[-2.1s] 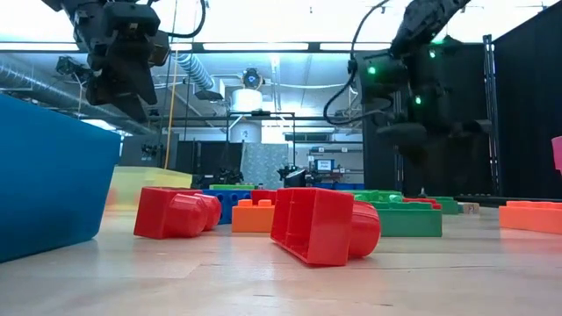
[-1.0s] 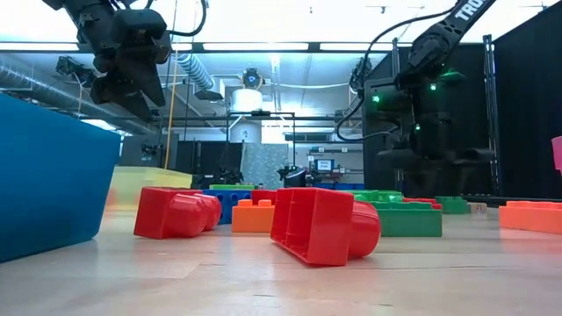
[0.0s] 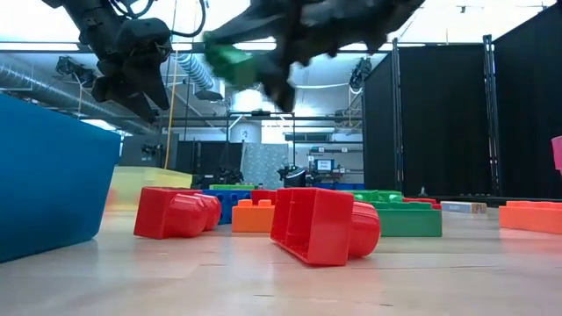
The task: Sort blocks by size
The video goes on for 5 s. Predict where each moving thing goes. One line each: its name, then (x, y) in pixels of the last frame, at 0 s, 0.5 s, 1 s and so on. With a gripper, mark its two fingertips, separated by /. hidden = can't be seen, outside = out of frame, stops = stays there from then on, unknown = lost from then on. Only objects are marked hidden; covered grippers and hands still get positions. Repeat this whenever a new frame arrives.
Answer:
small green block: (232, 61) (47, 48) (7, 25) hidden hidden hidden hidden hidden hidden hidden hidden
long green block: (404, 219) (404, 219) (404, 219) (404, 219) (404, 219) (404, 219) (369, 200) (151, 30) (9, 46) hidden hidden
large red round-stud block: (176, 212) (176, 212) (176, 212) (176, 212) (176, 212) (176, 212) (174, 212) (146, 213) stops
orange block: (260, 217) (260, 217) (260, 217) (260, 217) (260, 217) (260, 217) (259, 217) (248, 218) stops
robot's right gripper: (207, 34)/(210, 64) outside outside (306, 90)/(300, 127) (363, 179)/(346, 183) (388, 253)/(374, 241) (341, 217)/(341, 211) (132, 16)/(144, 36) outside outside/(23, 39) (361, 95)/(343, 119)

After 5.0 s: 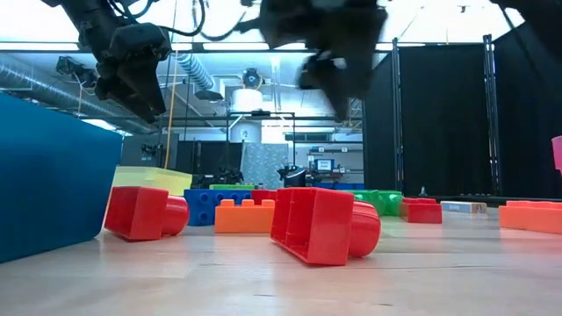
red block: (421, 210) (423, 210) (426, 211) (433, 211) (355, 155) (256, 85) (156, 16) (7, 2) hidden hidden hidden
robot's left gripper: (153, 123)/(163, 114) (155, 122)/(164, 113) (157, 121)/(167, 111) (160, 120)/(170, 110) (157, 43)/(167, 24) (121, 49)/(132, 31) (122, 50)/(133, 33) (117, 55)/(128, 40) stops
robot's right gripper: (361, 95)/(343, 119) (402, 147)/(431, 152) (399, 207)/(435, 208) (420, 238)/(442, 236) (395, 179)/(416, 184) outside/(398, 27) outside/(137, 5) outside outside/(58, 27) (269, 110)/(277, 119) (241, 168)/(252, 171)

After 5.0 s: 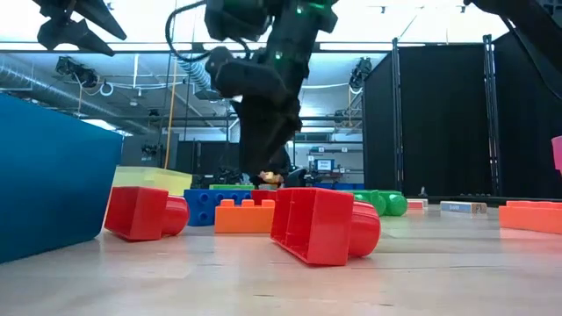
small red block: (265, 201) (266, 200) (266, 198) (233, 153) (182, 83) (166, 115) (130, 146) hidden hidden hidden hidden
robot's left gripper: (116, 57)/(127, 42) (116, 57)/(127, 42) (116, 57)/(127, 42) (116, 57)/(127, 42) (115, 57)/(128, 42) (115, 57)/(128, 43) (115, 57)/(128, 43) (109, 62)/(121, 51) stops
robot's right gripper: (241, 168)/(252, 171) (242, 205)/(257, 206) (250, 202)/(254, 202) (194, 122)/(200, 126) (182, 73)/(187, 77) (168, 102)/(174, 107) (133, 111)/(145, 122) (162, 71)/(167, 90) (208, 149)/(201, 146) (227, 182)/(223, 178) (218, 180)/(215, 177)

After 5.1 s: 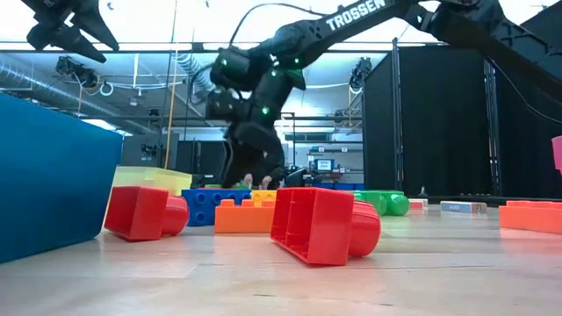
light green block: (228, 192) (228, 192) (197, 149) (161, 96) (146, 97) (139, 113) hidden hidden hidden hidden hidden
red single-stud block: hidden hidden hidden hidden hidden hidden hidden hidden (246, 198) (205, 169) (151, 110)
robot's right gripper: (221, 185)/(218, 182) (237, 210)/(234, 205) (223, 182)/(223, 178) (154, 84)/(164, 87) (153, 110)/(164, 114) (128, 123)/(150, 133) (172, 78)/(178, 87) (191, 192)/(180, 185) (218, 212)/(211, 206) (190, 179)/(190, 179) (128, 85)/(130, 86)

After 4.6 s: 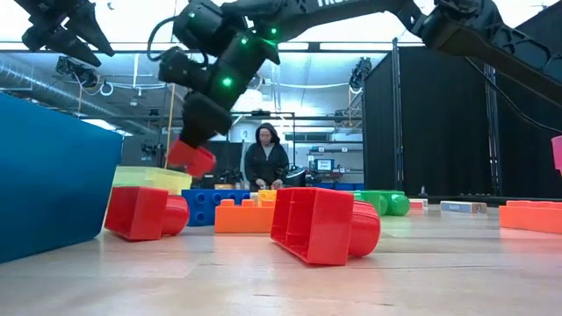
red single-stud block: (191, 158) (136, 92) (133, 102) (130, 111) (128, 118) hidden hidden hidden hidden hidden hidden
robot's left gripper: (101, 67)/(115, 58) (101, 67)/(115, 58) (101, 67)/(115, 58) (101, 67)/(115, 58) (117, 74)/(132, 67) (128, 107)/(146, 105) (128, 112)/(143, 107) (141, 105)/(155, 92) (144, 103)/(159, 89) stops
robot's right gripper: (171, 156)/(171, 155) (129, 82)/(131, 82) (132, 104)/(144, 110) (135, 105)/(155, 117) (135, 89)/(154, 105) (144, 89)/(160, 105) (173, 97)/(187, 108) (233, 163)/(248, 166) (245, 179)/(258, 177) (253, 208)/(269, 205) (261, 197)/(267, 196)

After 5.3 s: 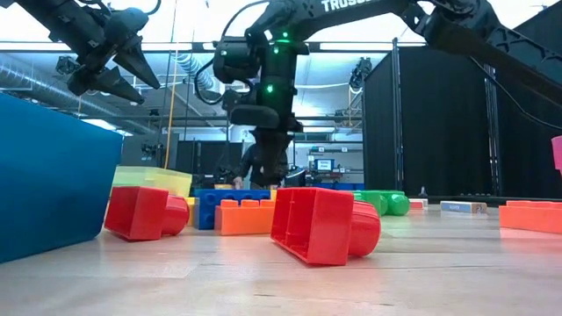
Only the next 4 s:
robot's right gripper: (268, 174)/(268, 174) (282, 177)/(283, 176) (265, 200)/(260, 194) (273, 218)/(270, 215) (272, 183)/(271, 181) (316, 79)/(314, 82) outside outside outside

